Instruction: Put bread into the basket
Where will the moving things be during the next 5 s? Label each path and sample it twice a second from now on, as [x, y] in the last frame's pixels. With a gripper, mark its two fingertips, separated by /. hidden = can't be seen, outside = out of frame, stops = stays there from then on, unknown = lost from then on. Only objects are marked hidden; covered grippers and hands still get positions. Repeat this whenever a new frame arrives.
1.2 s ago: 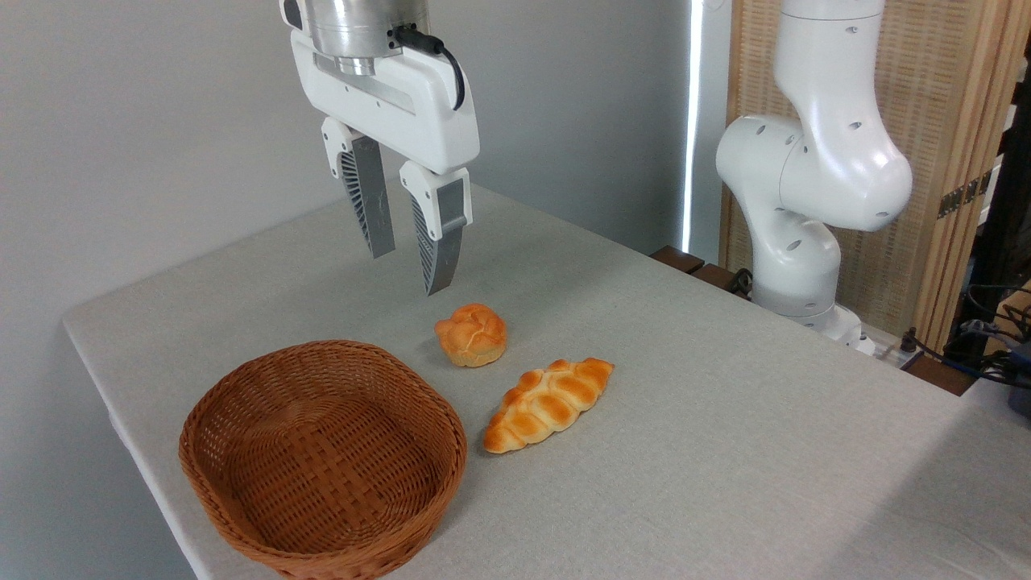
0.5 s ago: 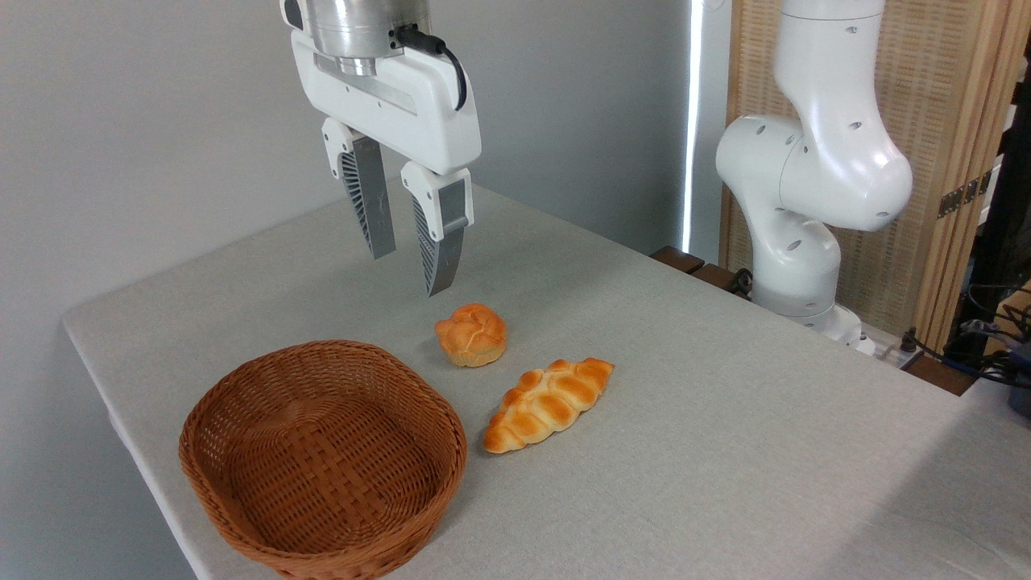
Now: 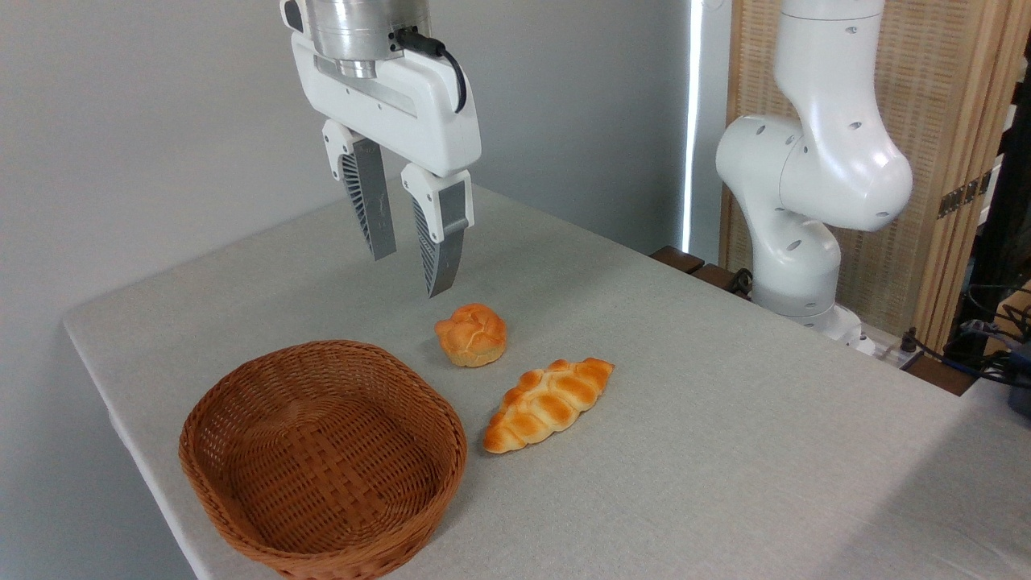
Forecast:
long braided bread: [548, 404] [548, 404] [548, 404] [548, 404] [548, 404] [548, 404] [548, 404] [548, 404] [542, 400] [537, 396] [486, 346]
robot gripper: [385, 256]/[440, 293] [405, 262]/[461, 298] [442, 279]/[499, 314] [487, 315]/[544, 352] [513, 346]/[566, 386] [532, 361]/[583, 401] [532, 377]/[580, 414] [532, 387]/[577, 424] [529, 385]/[568, 416] [526, 383]/[559, 408] [477, 332]/[506, 357]

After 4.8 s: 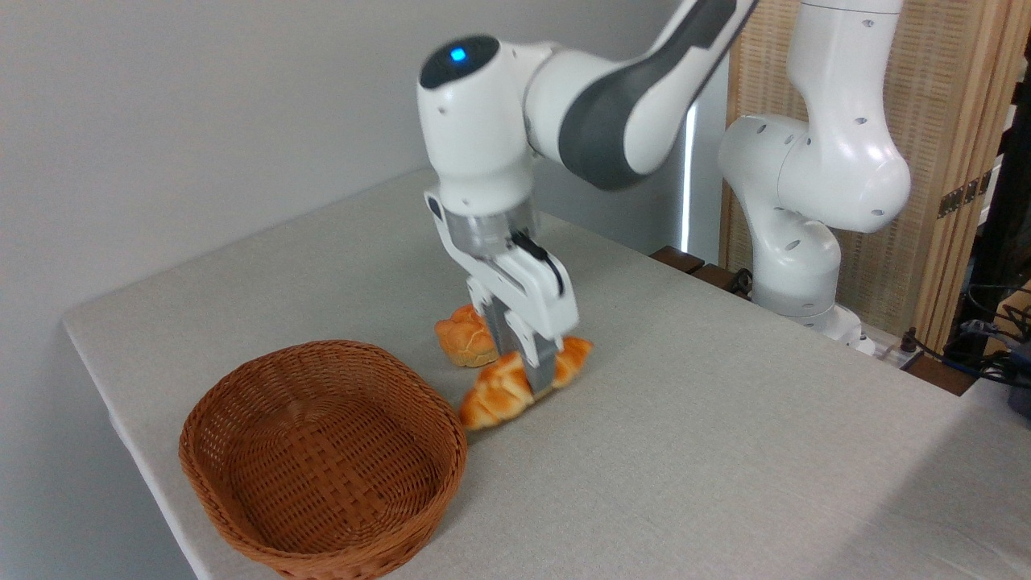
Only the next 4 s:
long braided bread: [524, 382] [432, 311] [360, 316] [321, 343] [290, 364] [290, 366] [290, 367] [290, 374] [322, 430]
robot gripper: [514, 369]/[543, 393] [424, 295]/[453, 321] [355, 302]/[384, 329] [317, 329]/[345, 356] [286, 351]/[314, 378] [285, 348]/[316, 381] [284, 345]/[317, 385] [282, 340]/[319, 387] [279, 337]/[317, 388]

